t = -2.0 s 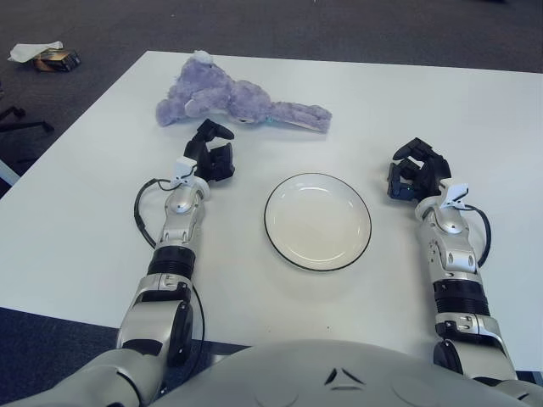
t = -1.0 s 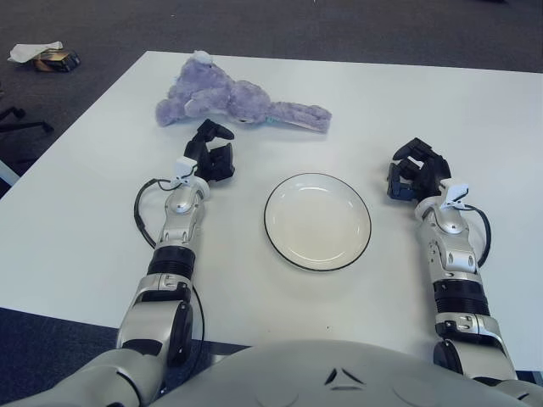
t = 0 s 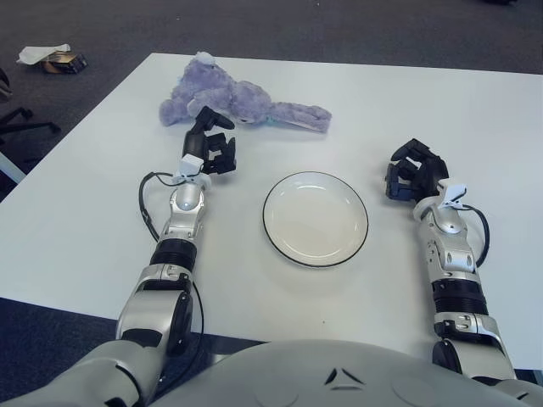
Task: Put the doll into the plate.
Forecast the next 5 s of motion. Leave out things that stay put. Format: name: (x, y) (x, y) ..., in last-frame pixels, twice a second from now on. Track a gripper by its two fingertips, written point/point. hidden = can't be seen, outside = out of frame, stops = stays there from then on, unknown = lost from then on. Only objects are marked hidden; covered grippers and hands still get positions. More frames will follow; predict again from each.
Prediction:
left gripper: (233, 138)/(234, 127) (244, 144)/(239, 130) (240, 159)/(235, 139) (225, 166)/(218, 141) (214, 165)/(203, 131) (204, 157)/(185, 115) (191, 148)/(164, 98) (182, 140)/(146, 81) (180, 133)/(139, 64) (184, 125)/(148, 53) (191, 121)/(157, 49)
right gripper: (387, 173)/(391, 159) (384, 175)/(388, 161) (387, 178)/(391, 160) (391, 183)/(396, 161) (390, 180)/(396, 154) (388, 178)/(394, 151) (385, 177)/(389, 149) (381, 176)/(384, 145) stops

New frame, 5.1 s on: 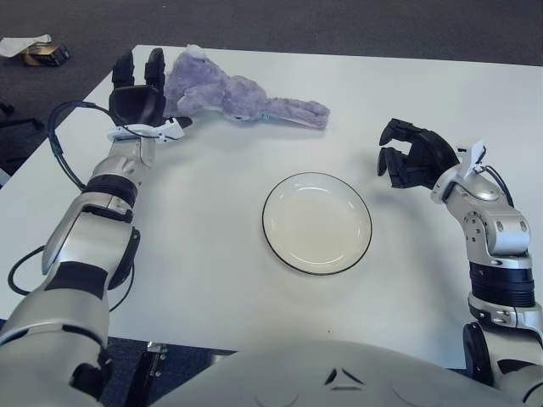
left gripper: (192, 120)/(159, 48) (197, 123)/(163, 49) (199, 125)/(166, 51) (192, 121)/(168, 43) (189, 119)/(168, 41) (189, 123)/(166, 46) (188, 132)/(165, 68) (192, 139)/(167, 76) (196, 139)/(171, 81) (199, 133)/(170, 80) (201, 127)/(170, 80)
right gripper: (378, 176)/(380, 145) (379, 176)/(381, 144) (378, 176)/(379, 144) (377, 178)/(378, 148) (377, 182)/(377, 152) (379, 187)/(377, 158) (378, 190)/(377, 162) (379, 193)/(378, 165) (381, 196)/(378, 167) (382, 200)/(379, 172) (383, 204)/(379, 176)

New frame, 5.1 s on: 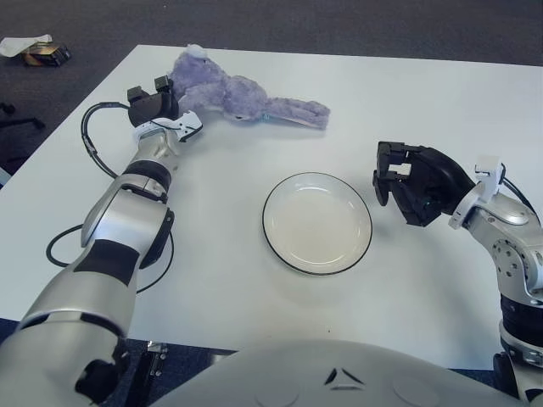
purple plush bunny doll: (230, 95) (237, 97) (239, 100) (239, 103) (243, 106) (253, 107) (269, 105) (277, 104) stops
left gripper: (202, 126)/(170, 80) (202, 125)/(174, 86) (200, 128)/(178, 92) (198, 131)/(180, 97) (202, 137)/(184, 101) (209, 138)/(194, 109) (219, 135)/(213, 120) (230, 136)/(227, 125) (234, 137)/(233, 126) (239, 138)/(239, 127) (242, 143)/(240, 131)
right gripper: (383, 205)/(379, 177) (383, 205)/(379, 177) (383, 207)/(380, 179) (384, 209)/(380, 181) (384, 209)/(381, 182) (385, 206)/(382, 178) (387, 196)/(385, 169) (391, 165)/(390, 142) (379, 133)/(379, 116) (367, 101)/(368, 90) (362, 100)/(364, 90)

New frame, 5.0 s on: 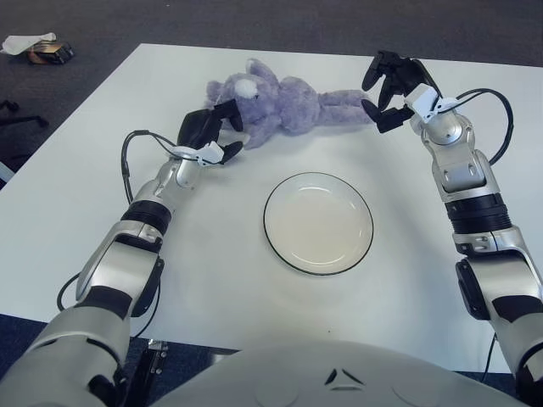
purple plush bunny doll: (277, 104) (277, 104) (277, 104) (277, 104) (277, 104) (278, 104) (281, 103) (284, 103) (287, 102) (289, 102) (292, 102)
left gripper: (242, 143)/(240, 131) (232, 131)/(227, 115) (228, 126)/(219, 107) (226, 122)/(205, 86) (236, 126)/(212, 68) (244, 132)/(226, 64) (249, 135)/(240, 64) (249, 132)/(244, 62) (252, 131)/(247, 61) (255, 128)/(250, 66) (259, 124)/(254, 73)
right gripper: (362, 100)/(364, 90) (361, 103)/(363, 92) (361, 107)/(363, 97) (362, 108)/(364, 98) (363, 110)/(365, 101) (365, 114)/(367, 105) (368, 120)/(369, 110) (368, 124)/(370, 114) (369, 125)/(370, 116) (371, 131)/(371, 122) (372, 134)/(371, 124)

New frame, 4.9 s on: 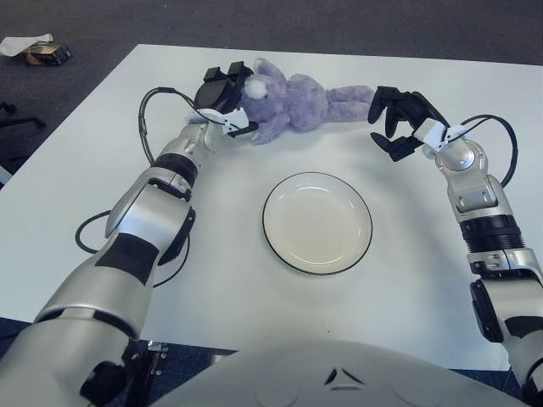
purple plush bunny doll: (291, 102) (298, 105) (307, 110) (317, 116) (330, 125) (335, 129) stops
left gripper: (258, 125)/(253, 71) (265, 120)/(259, 80) (272, 122)/(267, 86) (275, 128)/(276, 95) (276, 143)/(286, 113) (276, 148)/(290, 117) (278, 151)/(292, 119) (280, 152)/(293, 119) (281, 153)/(294, 120) stops
right gripper: (372, 133)/(371, 123) (372, 138)/(372, 128) (374, 137)/(374, 127) (377, 134)/(376, 124) (385, 120)/(387, 109) (380, 116)/(384, 105) (370, 128)/(372, 109) (367, 139)/(365, 113) (374, 128)/(367, 102) (380, 117)/(369, 91) (380, 103)/(368, 81)

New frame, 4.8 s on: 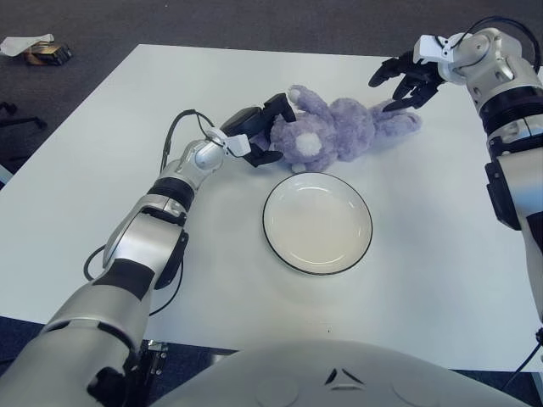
left gripper: (283, 154)/(294, 121) (284, 156)/(294, 122) (286, 157)/(296, 123) (289, 157)/(299, 125) (292, 158)/(303, 126) (293, 159)/(305, 130) (293, 159)/(304, 134) (293, 159)/(304, 137) (294, 160)/(303, 138) (294, 164)/(301, 142) (294, 164)/(301, 144)
right gripper: (384, 110)/(370, 85) (375, 91)/(365, 76) (366, 82)/(357, 71) (361, 96)/(353, 86) (356, 111)/(348, 101) (352, 120)/(344, 108) (354, 125)/(340, 105) (356, 131)/(338, 103) (359, 137)/(337, 103) (360, 136)/(340, 103) (358, 148)/(344, 108)

